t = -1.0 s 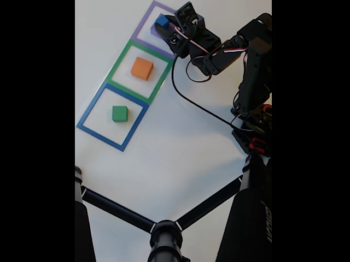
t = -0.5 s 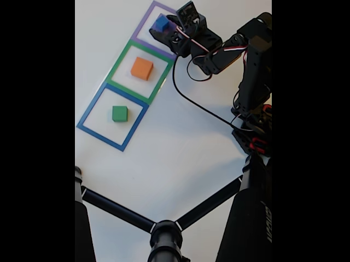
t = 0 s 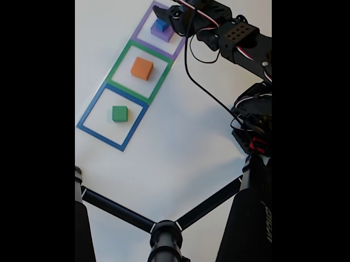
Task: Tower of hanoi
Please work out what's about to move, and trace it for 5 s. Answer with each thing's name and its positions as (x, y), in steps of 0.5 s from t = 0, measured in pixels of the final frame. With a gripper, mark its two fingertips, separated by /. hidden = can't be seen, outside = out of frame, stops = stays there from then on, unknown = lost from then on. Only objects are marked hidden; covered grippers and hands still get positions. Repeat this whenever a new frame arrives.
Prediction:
green cube: (120, 114) (120, 114) (120, 114) (120, 114) (120, 114) (120, 114) (120, 114) (120, 113) (120, 113) (119, 110) (122, 94)
black robot gripper: (170, 8)/(154, 7) (182, 9)/(176, 17) (180, 34)/(177, 42) (172, 56)/(170, 66) (140, 71)/(136, 101) (126, 84)/(123, 122) (124, 91)/(121, 128) (119, 97)/(116, 128) (118, 102)/(116, 124) (117, 102)/(115, 119) (121, 84)/(117, 104)

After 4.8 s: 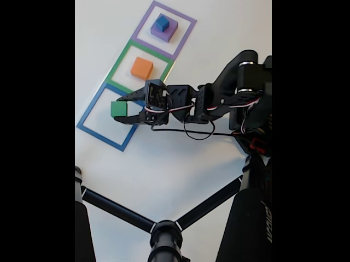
green cube: (119, 109) (128, 71) (148, 36) (161, 25) (145, 41) (137, 52) (142, 59) (143, 61) stops
black robot gripper: (116, 100)/(114, 118) (128, 60)/(120, 82) (150, 25)/(137, 49) (165, 15)/(151, 36) (148, 33)/(137, 50) (139, 44)/(129, 60) (144, 50)/(135, 65) (145, 52)/(135, 67) (141, 47)/(129, 68) (152, 32)/(144, 46) (187, 9)/(183, 14)

